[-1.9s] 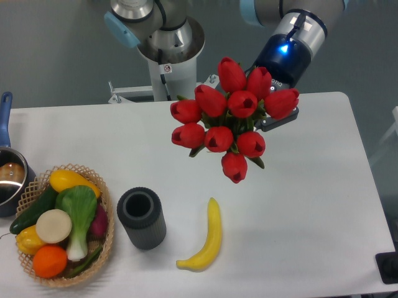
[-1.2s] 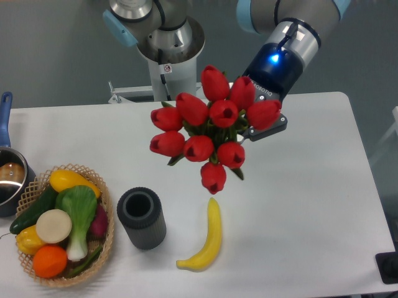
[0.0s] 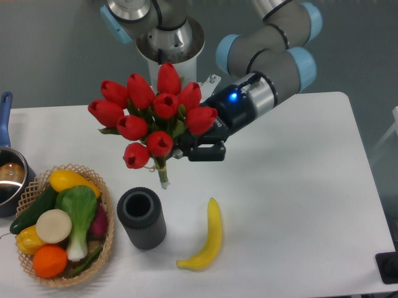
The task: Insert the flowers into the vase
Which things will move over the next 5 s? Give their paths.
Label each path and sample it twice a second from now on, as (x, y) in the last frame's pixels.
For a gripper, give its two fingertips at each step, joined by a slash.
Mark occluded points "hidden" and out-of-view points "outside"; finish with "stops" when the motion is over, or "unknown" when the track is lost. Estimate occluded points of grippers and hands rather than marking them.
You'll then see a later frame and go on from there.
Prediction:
red tulip bouquet: (153, 121) (141, 134) (129, 147) (133, 160) (136, 169) (136, 172) (136, 175) (140, 178) (145, 177) (152, 176) (156, 175)
gripper: (160, 159)/(153, 151) (141, 163)/(136, 156) (135, 180)/(130, 172) (138, 191)/(133, 183) (139, 195)/(134, 186) (137, 195)/(132, 186) (136, 198)/(131, 190) (140, 200)/(134, 191) (141, 202)/(135, 192) (146, 203)/(139, 192) (147, 202)/(140, 191)

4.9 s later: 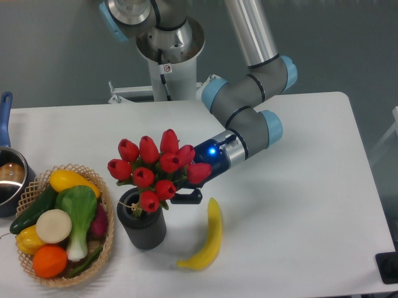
red tulip bouquet: (157, 174) (152, 177) (150, 179) (148, 176) (146, 176) (146, 177) (147, 182) (144, 188) (130, 192) (122, 192) (122, 192)
gripper: (147, 202)/(140, 191) (146, 204)/(140, 194) (147, 207)/(140, 197) (142, 204)/(136, 194) (142, 203)/(136, 192) (147, 205)/(140, 195) (146, 205)/(139, 195) (147, 208)/(138, 193) (151, 210)/(136, 189) (158, 206)/(135, 173) (196, 192)/(170, 168)

